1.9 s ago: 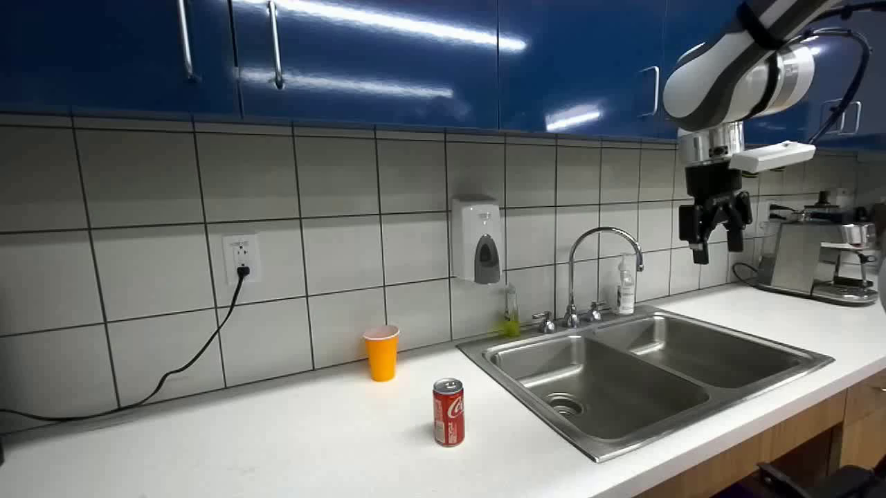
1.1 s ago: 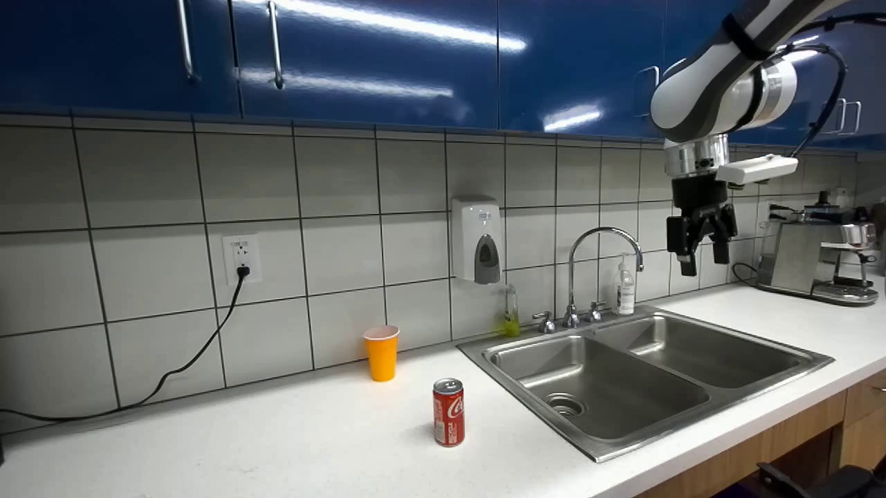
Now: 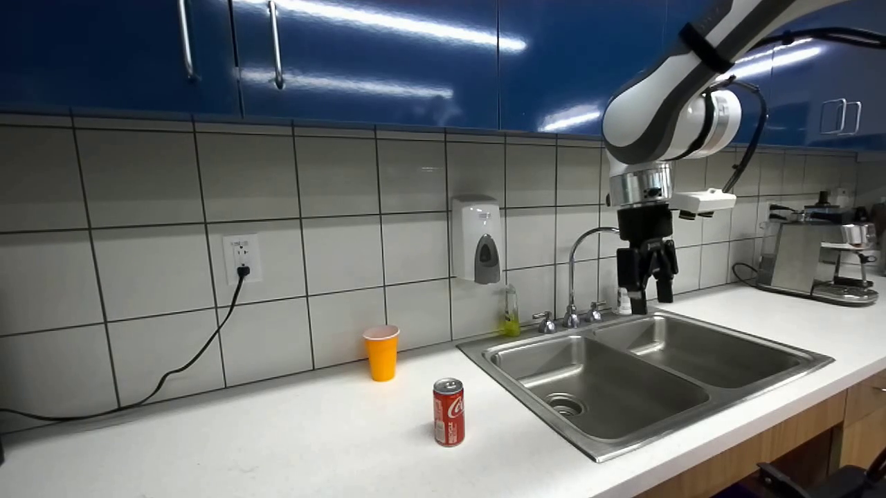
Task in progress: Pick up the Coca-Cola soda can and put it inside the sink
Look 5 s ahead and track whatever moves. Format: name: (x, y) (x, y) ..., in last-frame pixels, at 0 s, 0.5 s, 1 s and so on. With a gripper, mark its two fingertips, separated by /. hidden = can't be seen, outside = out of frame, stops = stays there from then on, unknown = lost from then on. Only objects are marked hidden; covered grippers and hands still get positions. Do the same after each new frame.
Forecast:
gripper: (663, 302)/(643, 313) (628, 316)/(609, 329) (587, 331)/(568, 346) (554, 348)/(535, 367) (520, 355)/(501, 376) (494, 365)/(474, 387) (477, 374)/(456, 397) (469, 377)/(449, 401) (465, 371)/(445, 394) (463, 373)/(442, 397) (457, 379)/(435, 404)

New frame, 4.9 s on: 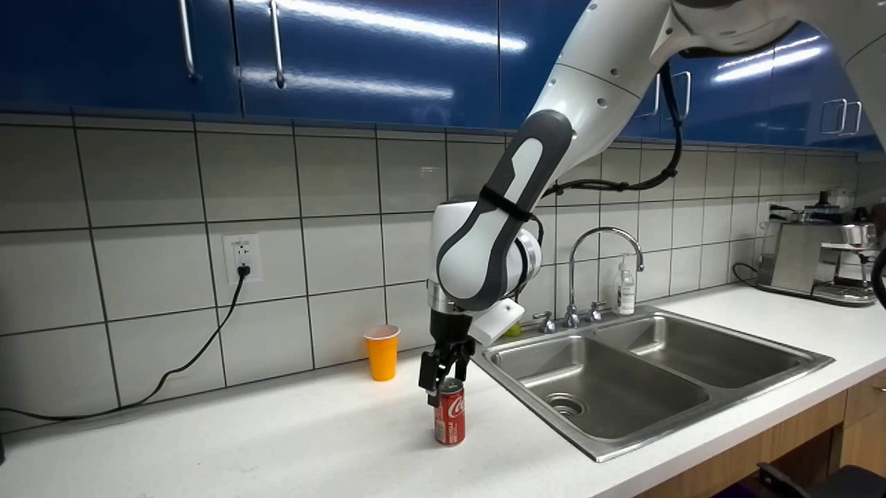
red Coca-Cola can: (448, 412) (451, 410) (455, 404) (470, 396) (503, 374) (542, 354) (566, 349) (582, 350) (597, 351) (609, 361) (614, 379)
gripper: (458, 378)/(436, 403) (462, 378)/(441, 402) (461, 383)/(443, 404) (468, 382)/(453, 398) (506, 359)/(491, 374) (548, 336)/(532, 349) (578, 333)/(560, 345) (600, 334)/(580, 343) (609, 337)/(589, 344) (618, 350)/(598, 358) (622, 368)/(601, 375)

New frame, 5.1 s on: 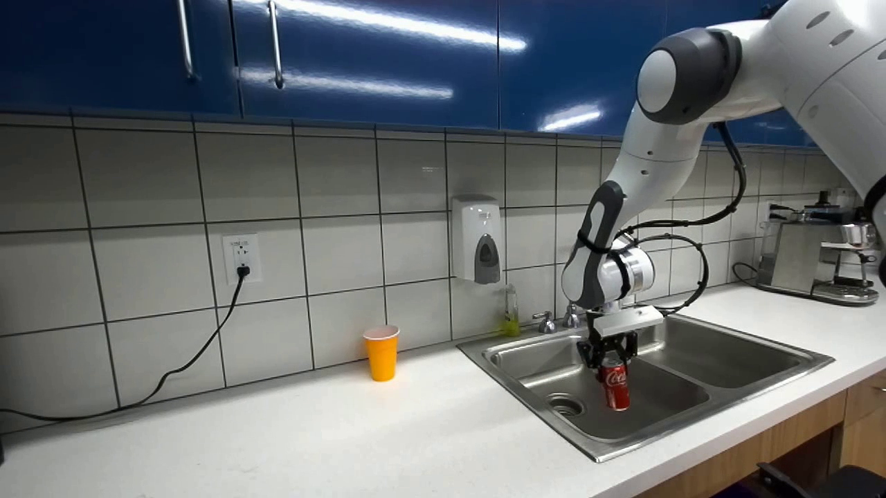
red Coca-Cola can: (615, 385) (612, 396) (614, 406) (616, 412) stops
gripper: (623, 373)/(602, 380) (621, 385)/(599, 391) (621, 394)/(599, 399) (625, 404)/(603, 409) (626, 406)/(604, 412) (630, 404)/(602, 411) (634, 397)/(601, 406) (630, 383)/(597, 392) (628, 370)/(597, 379) (637, 358)/(609, 369) (648, 352)/(621, 365)

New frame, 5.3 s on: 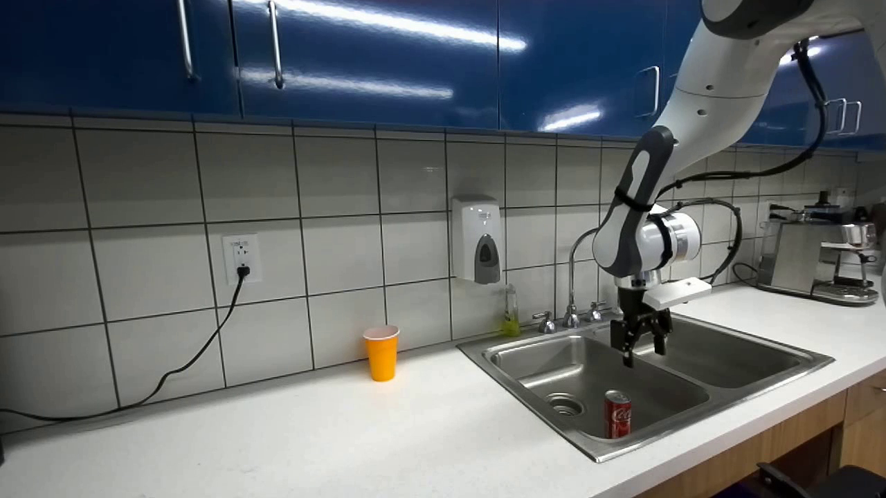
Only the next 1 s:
gripper: (657, 353)/(631, 366) (674, 350)/(648, 364) (684, 347)/(657, 361)

